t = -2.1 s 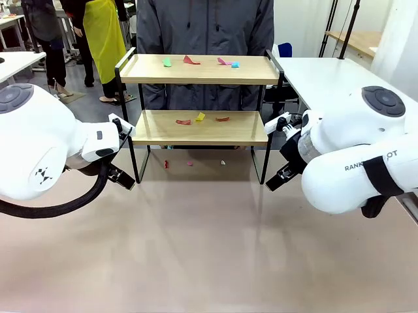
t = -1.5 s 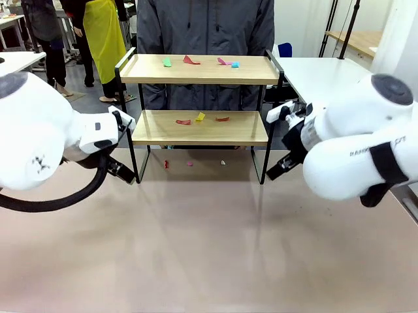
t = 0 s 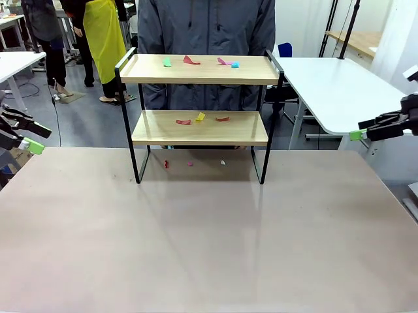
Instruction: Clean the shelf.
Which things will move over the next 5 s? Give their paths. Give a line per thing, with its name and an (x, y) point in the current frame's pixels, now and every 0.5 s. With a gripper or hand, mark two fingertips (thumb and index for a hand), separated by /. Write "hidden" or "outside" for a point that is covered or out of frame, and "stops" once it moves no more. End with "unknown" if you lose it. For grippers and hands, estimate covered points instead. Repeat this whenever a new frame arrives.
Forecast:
turquoise microfiber duster: hidden hidden hidden hidden hidden hidden hidden (148, 97) (111, 88) (106, 82) (104, 80)
hand on the left: (167, 145)/(165, 148) (167, 145)/(165, 148) (167, 145)/(165, 148) (167, 145)/(165, 148) (167, 145)/(165, 148) (163, 137)/(160, 141) (156, 123)/(154, 130) (141, 107)/(138, 116) (101, 87)/(98, 97) (95, 82)/(98, 99) (92, 81)/(95, 98)
robot's left gripper: (42, 151)/(50, 135) (30, 148)/(39, 133) (2, 131)/(15, 114) outside/(5, 106) stops
robot's right gripper: (360, 127)/(352, 135) (366, 121)/(360, 128) (370, 114)/(366, 122) (380, 111)/(377, 118) stops

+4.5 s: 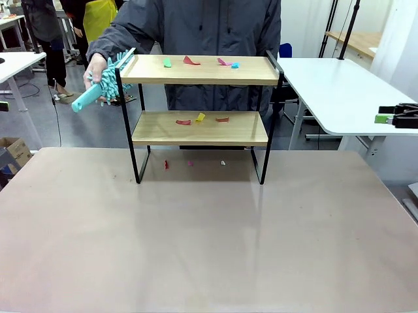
hand on the left: (95, 82)/(98, 99) (92, 81)/(95, 98) (89, 81)/(93, 97) (87, 80)/(91, 96) (89, 81)/(94, 98) (91, 81)/(97, 98) stops
robot's left gripper: outside/(7, 107) outside/(7, 107) outside outside outside (15, 66)/outside (27, 66)/outside (60, 88)/(25, 79) (87, 95)/(53, 91) (101, 105)/(69, 103) (95, 104)/(83, 103)

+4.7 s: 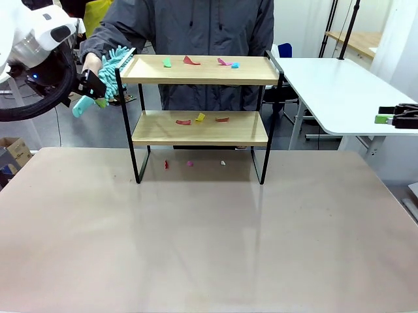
turquoise microfiber duster: (106, 78) (106, 78) (106, 79) (106, 80) (106, 82) (106, 83) (106, 84) (105, 85) (93, 91) (53, 103) (50, 139)
hand on the left: (93, 82)/(99, 100) (93, 82)/(99, 100) (94, 83)/(101, 102) (94, 84)/(101, 102) (92, 82)/(95, 95) (87, 74)/(81, 76) outside outside outside outside outside
robot's left gripper: (103, 105)/(71, 103) (99, 102)/(74, 101) (92, 107)/(84, 106) (87, 108)/(82, 108) (90, 108)/(86, 107) (90, 107)/(85, 107) (90, 108)/(85, 108) (90, 108)/(85, 108) (80, 113)/(75, 113) outside outside

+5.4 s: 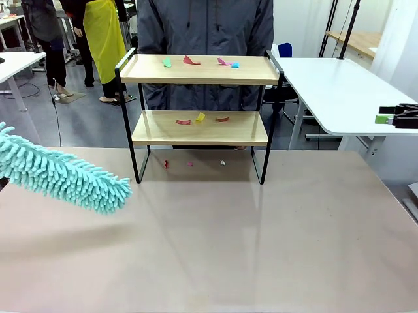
turquoise microfiber duster: (56, 172) (56, 173) (56, 173) (56, 173) (56, 173) (56, 173) (56, 173) (68, 166) (111, 155) (157, 141) (171, 136)
hand on the left: outside outside outside (191, 95)/(184, 104) (190, 102)/(183, 111) (189, 107)/(182, 116) (189, 107)/(182, 116) (189, 107)/(182, 116) (188, 103)/(183, 111) (196, 95)/(190, 96) outside
robot's left gripper: outside outside outside outside outside outside outside outside outside (75, 148)/(73, 146) (108, 148)/(105, 146)

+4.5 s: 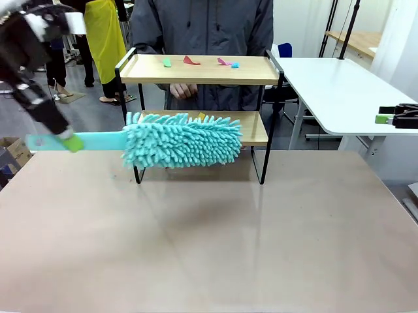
turquoise microfiber duster: (157, 141) (171, 136) (183, 132) (207, 129) (231, 126) (244, 126) (241, 131) (229, 131) (197, 127) (153, 121) (142, 120)
yellow paper scrap: (201, 117) hidden hidden hidden hidden hidden hidden hidden hidden hidden (124, 157)
robot's left gripper: (75, 148)/(73, 146) (108, 148)/(105, 146) (123, 148)/(120, 146) (170, 145)/(165, 145) (218, 149)/(213, 149) (234, 156)/(228, 157) (232, 163)/(227, 163) (233, 167)/(228, 167) (192, 159)/(187, 159) (122, 154)/(117, 154) (117, 146)/(111, 145)

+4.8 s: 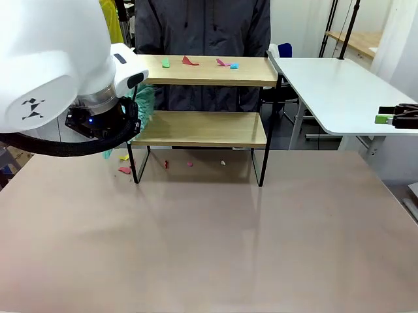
turquoise microfiber duster: (133, 117) (156, 124) (180, 132) (163, 146) (124, 168) (111, 192) stops
robot's left gripper: (116, 144)/(111, 143) (125, 141)/(119, 141) (141, 138)/(136, 137) (108, 153)/(106, 151) (15, 153)/(16, 149) (5, 162)/(8, 158) outside/(2, 154) stops

